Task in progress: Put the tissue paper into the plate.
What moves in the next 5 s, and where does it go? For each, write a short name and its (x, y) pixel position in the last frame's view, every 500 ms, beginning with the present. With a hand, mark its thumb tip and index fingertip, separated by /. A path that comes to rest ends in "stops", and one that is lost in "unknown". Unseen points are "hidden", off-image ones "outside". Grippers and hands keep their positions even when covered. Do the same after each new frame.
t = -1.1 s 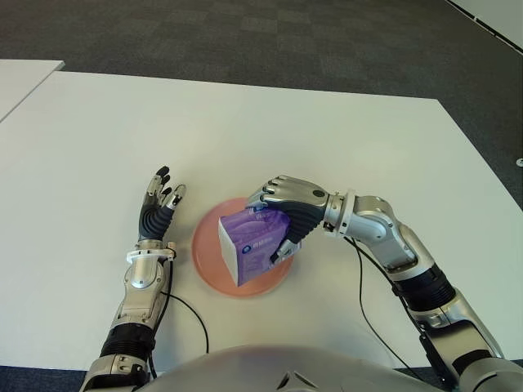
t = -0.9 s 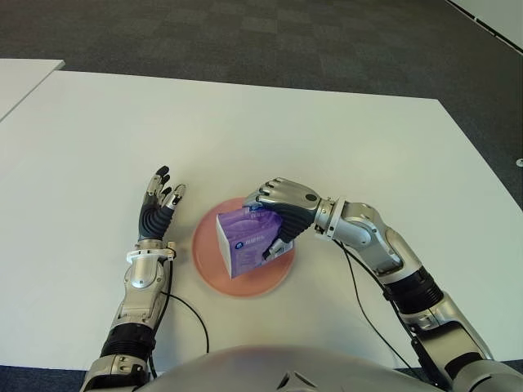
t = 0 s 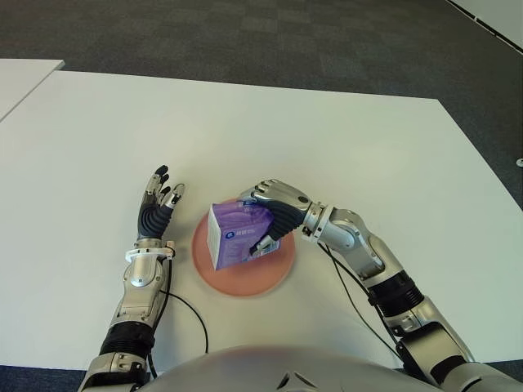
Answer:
right robot hand: (251, 252)/(238, 200) (243, 253)/(234, 198) (245, 260)/(224, 201) (238, 257)/(219, 200) (252, 218)/(244, 157) (267, 176)/(271, 110) (297, 136)/(316, 67) (334, 147)/(357, 103) (369, 161)/(395, 144) (443, 173)/(454, 179) (490, 183)/(467, 201)

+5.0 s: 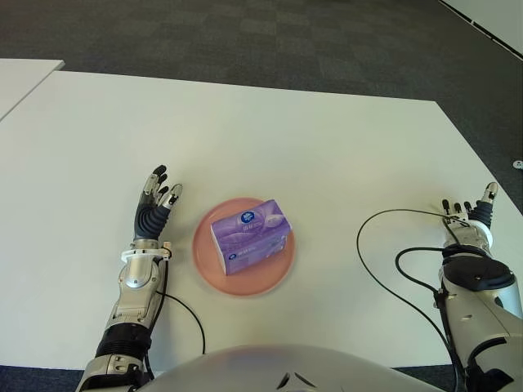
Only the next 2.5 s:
purple tissue pack: (248, 238) (248, 238) (248, 238) (229, 247) (222, 250) (222, 250)
pink round plate: (244, 247) (244, 247) (244, 247) (232, 248) (226, 251) (226, 251)
right robot hand: (494, 184)/(467, 203) (376, 168)/(400, 163) (288, 191)/(307, 163) (257, 210)/(268, 177) (250, 209)/(263, 176) (255, 204)/(268, 172)

